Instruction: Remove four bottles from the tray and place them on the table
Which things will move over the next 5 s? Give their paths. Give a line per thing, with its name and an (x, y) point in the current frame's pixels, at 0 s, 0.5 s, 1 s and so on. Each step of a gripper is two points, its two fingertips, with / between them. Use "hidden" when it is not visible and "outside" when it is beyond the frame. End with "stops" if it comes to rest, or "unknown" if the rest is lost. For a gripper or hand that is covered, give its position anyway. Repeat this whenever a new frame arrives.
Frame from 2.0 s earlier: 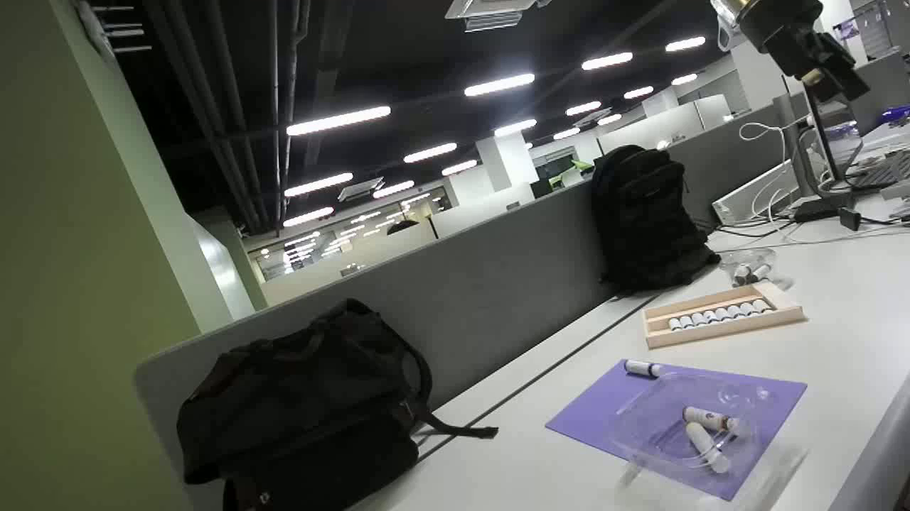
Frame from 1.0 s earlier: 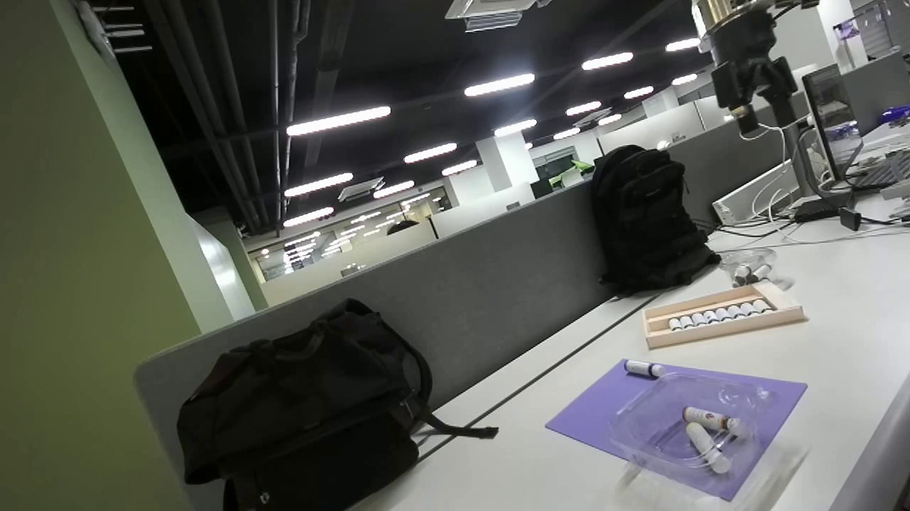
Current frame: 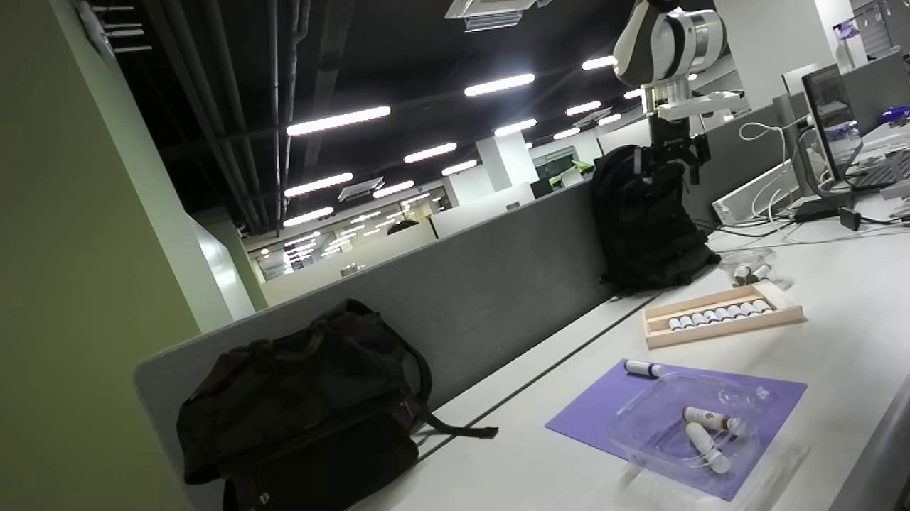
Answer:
wooden tray: (722, 315) (722, 315) (722, 315) (722, 315) (722, 315) (722, 315) (725, 315) (731, 314) (738, 314) (747, 312) (749, 311)
small white bottle: (675, 324) (675, 324) (675, 324) (675, 324) (675, 324) (675, 324) (678, 323) (684, 323) (690, 322) (697, 319) (698, 318)
small white bottle: (687, 321) (687, 321) (687, 321) (687, 321) (687, 321) (687, 321) (689, 321) (695, 320) (701, 319) (710, 317) (712, 317)
small white bottle: (698, 318) (698, 318) (698, 318) (698, 318) (698, 318) (698, 318) (701, 318) (706, 317) (712, 317) (722, 314) (723, 314)
small white bottle: (710, 317) (710, 317) (710, 317) (710, 317) (710, 317) (710, 317) (712, 316) (719, 315) (725, 314) (733, 312) (734, 311)
small white bottle: (722, 314) (722, 314) (722, 314) (722, 314) (722, 314) (722, 314) (725, 313) (731, 312) (737, 311) (746, 309) (747, 308)
small white bottle: (734, 311) (734, 311) (734, 311) (734, 311) (734, 311) (734, 311) (736, 310) (743, 309) (749, 308) (759, 306) (760, 305)
small white bottle: (746, 308) (746, 308) (746, 308) (746, 308) (746, 308) (746, 308) (749, 308) (756, 306) (764, 305) (773, 303) (774, 303)
small white bottle: (761, 305) (761, 305) (761, 305) (761, 305) (761, 305) (761, 305) (763, 305) (770, 304) (776, 302) (787, 299) (789, 299)
gripper: (693, 184)/(655, 193) (696, 210)/(655, 218) (701, 270)/(659, 274) (697, 304)/(656, 308) (694, 319)/(653, 323) (699, 317)/(659, 325) (702, 314)/(664, 326) (709, 310)/(675, 330) (710, 312)/(687, 329) (704, 316)/(695, 323) (703, 316)/(695, 323)

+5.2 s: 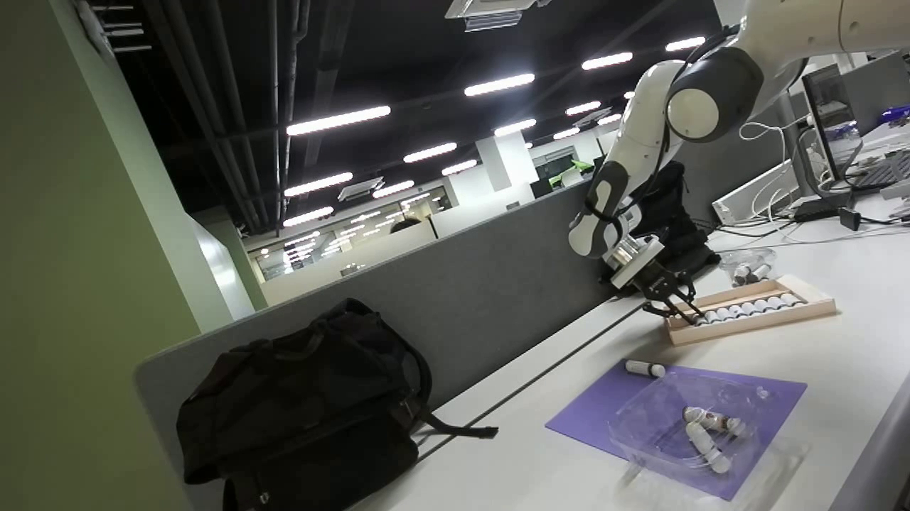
small white bottle: (698, 318) (678, 311) (641, 298) (624, 323) (643, 339) (643, 358) (639, 368) (610, 399) (581, 425) (557, 447) (533, 468)
gripper: (702, 316)/(694, 323) (680, 301)/(672, 307) (640, 289)/(631, 293) (622, 317)/(614, 322) (637, 333)/(631, 337) (641, 352)/(633, 356) (634, 354)/(626, 358) (638, 349)/(617, 358) (641, 295)/(609, 306) (699, 282)/(661, 295) (731, 302)/(688, 314)

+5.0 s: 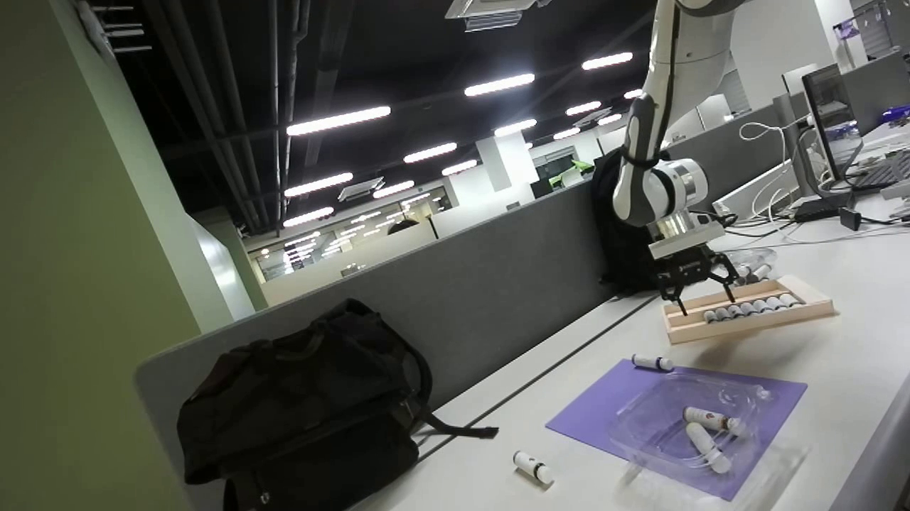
small white bottle: (710, 315) (710, 315) (704, 314) (699, 314) (696, 314) (692, 313) (687, 311) (648, 296) (614, 321) (616, 350) (624, 378)
small white bottle: (721, 312) (721, 312) (716, 312) (710, 311) (709, 311) (704, 310) (698, 308) (659, 293) (625, 317) (626, 345) (634, 373)
gripper: (731, 302)/(688, 314) (738, 314)/(694, 324) (725, 312)/(683, 320) (715, 309)/(673, 314) (716, 312)/(675, 317) (714, 320)/(690, 324) (706, 312)/(682, 316) (667, 296)/(645, 300) (628, 323)/(607, 329) (629, 366)/(609, 375) (641, 381)/(620, 393)

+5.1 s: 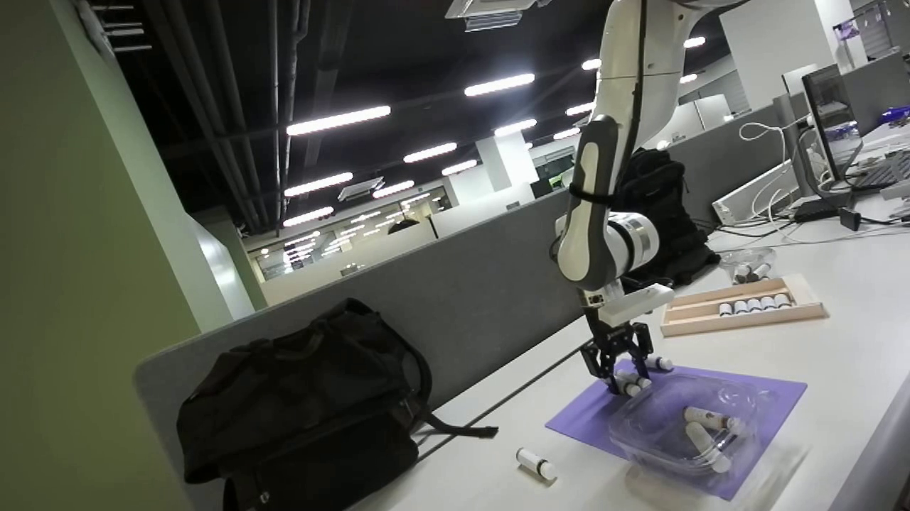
small white bottle: (727, 308) (727, 308) (727, 308) (727, 308) (727, 308) (727, 308) (727, 308) (725, 308) (722, 308) (716, 303) (705, 292)
gripper: (643, 378)/(616, 392) (626, 318)/(588, 328) (692, 281)/(652, 290) (738, 297)/(692, 303) (740, 308)/(694, 311) (736, 308)/(692, 310) (743, 314)/(698, 316) (741, 316)/(696, 317) (730, 309)/(687, 310) (734, 316)/(694, 317) (720, 316)/(703, 317)

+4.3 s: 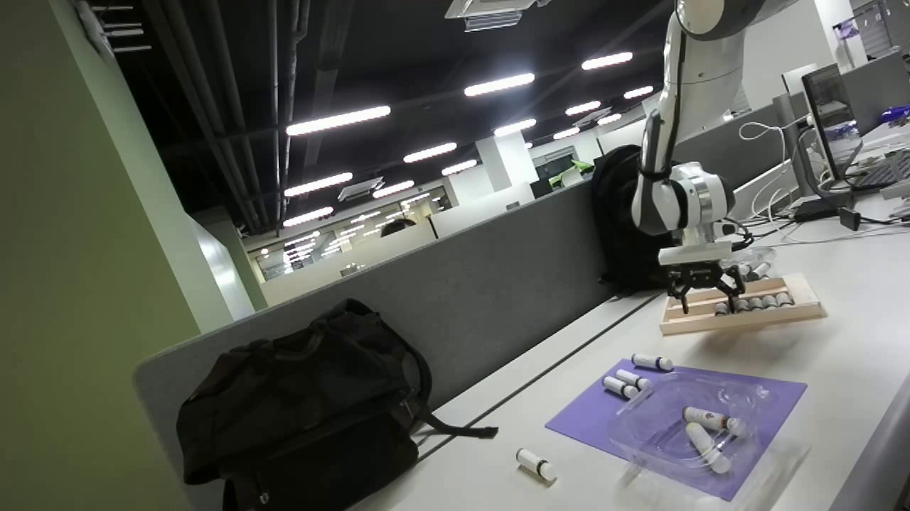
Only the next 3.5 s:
small white bottle: (721, 308) (710, 297) (700, 287) (676, 274) (610, 275) (575, 328) (587, 365) (599, 401)
gripper: (732, 311)/(689, 312) (725, 317)/(697, 318) (724, 311)/(711, 313) (679, 265)/(668, 269) (602, 270)/(593, 273) (572, 338)/(562, 342) (590, 389)/(582, 395) (603, 405)/(591, 414)

